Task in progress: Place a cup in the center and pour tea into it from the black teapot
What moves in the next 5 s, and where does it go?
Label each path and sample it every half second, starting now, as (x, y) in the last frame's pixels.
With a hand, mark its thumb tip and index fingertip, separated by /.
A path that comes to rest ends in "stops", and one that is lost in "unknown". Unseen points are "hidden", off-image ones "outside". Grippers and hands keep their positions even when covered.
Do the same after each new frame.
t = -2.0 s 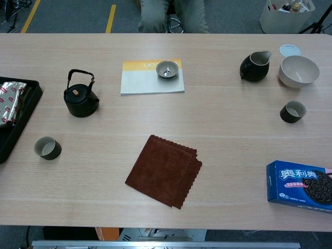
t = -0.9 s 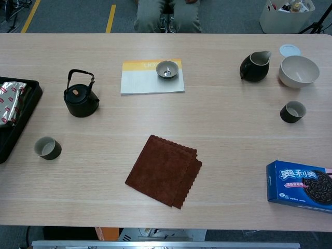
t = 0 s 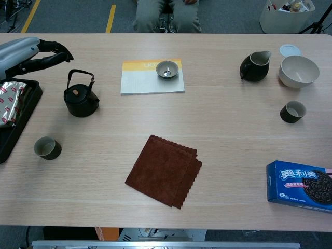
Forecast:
left robot hand: (66, 54)/(70, 61) (81, 64)/(76, 60) (89, 71)/(80, 66) (93, 74)/(81, 72) (91, 74)/(79, 72) (83, 75)/(72, 74) (67, 82)/(59, 81) (71, 92)/(65, 91) (77, 103)/(72, 99) (81, 110)/(74, 104) (82, 114)/(74, 109)

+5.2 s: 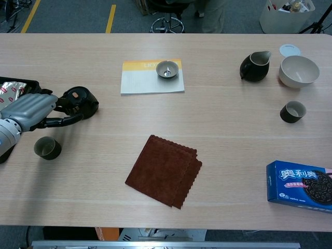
black teapot: (78, 103) (78, 104) (77, 105) (77, 106) (77, 108) (77, 108) (76, 108) (70, 109) (56, 99) (40, 80) (47, 79)
left robot hand: (82, 116)/(74, 111) (83, 121)/(75, 116) (84, 124)/(75, 120) (86, 124)/(76, 121) (90, 121)/(78, 118) (90, 116)/(79, 113) (88, 106)/(75, 104) (81, 95)/(67, 94) (67, 76)/(53, 78) (49, 50)/(35, 57) (46, 44)/(37, 52)

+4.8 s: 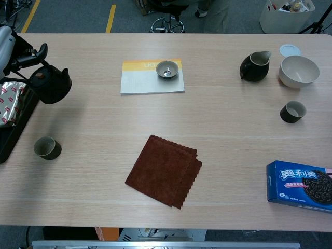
black teapot: (47, 80) (47, 77) (48, 76) (48, 78) (41, 78) (39, 80) (37, 82) (38, 85) (37, 86) (36, 86) (33, 85)
small dark teacup: (293, 112) (293, 112) (293, 112) (293, 112) (293, 112) (293, 112) (293, 112) (293, 112) (293, 112) (293, 112) (274, 108)
left robot hand: (45, 45)/(36, 53) (46, 42)/(38, 50) (48, 44)/(39, 51) (49, 50)/(41, 55) (49, 57)/(41, 58) (50, 60)/(41, 61) (48, 63)/(40, 64) (49, 67)/(40, 67) (48, 68)/(40, 68) (48, 68)/(39, 68) (45, 66)/(36, 66)
right robot hand: outside outside outside (331, 83)/(321, 38) (330, 95)/(312, 51) (327, 108)/(304, 71) (327, 117)/(306, 85) (318, 120)/(299, 91) (307, 119)/(290, 94) (301, 120)/(287, 101) (281, 116)/(268, 98)

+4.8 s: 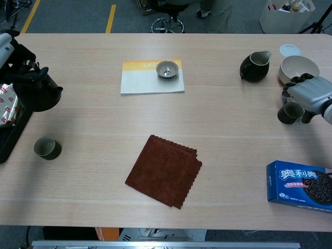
black teapot: (35, 87) (29, 81) (25, 78) (20, 77) (14, 76) (8, 77) (3, 80) (2, 81) (2, 80) (6, 79) (23, 84)
small dark teacup: (290, 113) (249, 101) (202, 102) (174, 108) (155, 112) (144, 116) (137, 118) stops
left robot hand: (47, 68)/(38, 68) (42, 63)/(32, 63) (38, 60)/(28, 59) (32, 59)/(23, 57) (27, 58)/(17, 56) (20, 59)/(10, 57) (13, 61)/(3, 59) (13, 61)/(2, 59) (12, 61)/(1, 59) (16, 59)/(6, 58) (36, 66)/(26, 65)
right robot hand: (297, 120)/(285, 103) (256, 109)/(243, 91) (210, 109)/(194, 92) (183, 114)/(166, 98) (164, 118)/(147, 103) (152, 120)/(135, 106) (145, 123)/(128, 109) (146, 124)/(129, 110) (147, 122)/(122, 105) (165, 111)/(133, 84) (219, 92)/(188, 55)

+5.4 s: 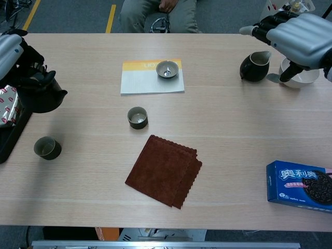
black teapot: (40, 89) (51, 91) (68, 92) (94, 98) (105, 101) (111, 100) (113, 98) stops
left robot hand: (54, 72)/(45, 72) (66, 74)/(57, 74) (84, 77)/(76, 76) (112, 84)/(104, 83) (126, 90)/(119, 89) (133, 92)/(127, 91) stops
right robot hand: (268, 77)/(241, 31) (308, 75)/(294, 19) outside outside outside outside outside outside outside outside outside

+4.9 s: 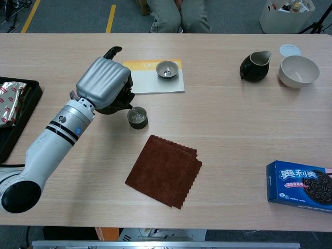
black teapot: (110, 96) (111, 98) (106, 97) (92, 97) (88, 100) stops
left robot hand: (133, 94)/(129, 92) (132, 90)/(126, 89) (121, 82)/(114, 82) (105, 82)/(98, 81) (100, 87)/(93, 86) (97, 89)/(91, 88) (96, 89)/(91, 88) (94, 79)/(92, 79) (70, 73)/(69, 64) (10, 85)/(11, 73) outside

